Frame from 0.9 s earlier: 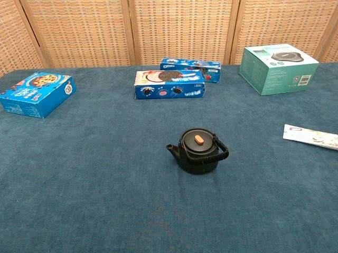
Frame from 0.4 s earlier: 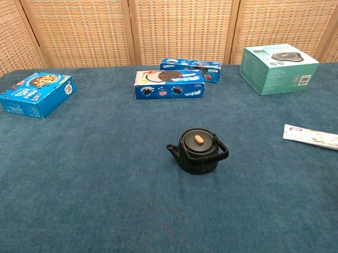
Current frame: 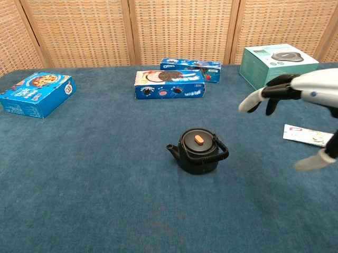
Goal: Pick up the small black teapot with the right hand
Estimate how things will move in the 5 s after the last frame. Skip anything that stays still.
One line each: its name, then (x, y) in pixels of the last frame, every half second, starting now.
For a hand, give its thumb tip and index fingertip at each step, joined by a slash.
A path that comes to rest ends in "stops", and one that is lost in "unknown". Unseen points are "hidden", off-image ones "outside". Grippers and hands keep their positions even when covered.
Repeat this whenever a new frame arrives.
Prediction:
small black teapot: (199, 151) (199, 151) (199, 151) (198, 152) (196, 151) (194, 152) (191, 156) (189, 162) (197, 153) (190, 137) (200, 138)
five-fingered robot hand: (295, 167)/(240, 109) (239, 180)/(200, 139) (231, 188)/(198, 154) (227, 198)/(195, 163) (218, 197)/(196, 170) (211, 189)/(204, 164) (204, 181)/(210, 151) (188, 168)/(205, 132) (167, 137)/(210, 117) (149, 100)/(209, 101) (172, 111)/(210, 103)

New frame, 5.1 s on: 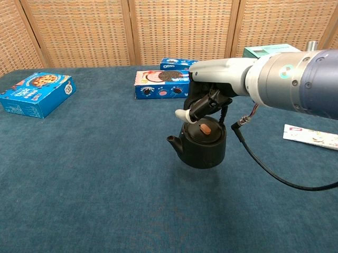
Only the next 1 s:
small black teapot: (202, 139) (226, 132) (227, 134)
five-fingered robot hand: (176, 113)/(210, 103) (185, 113)/(213, 102) (187, 113)/(215, 102)

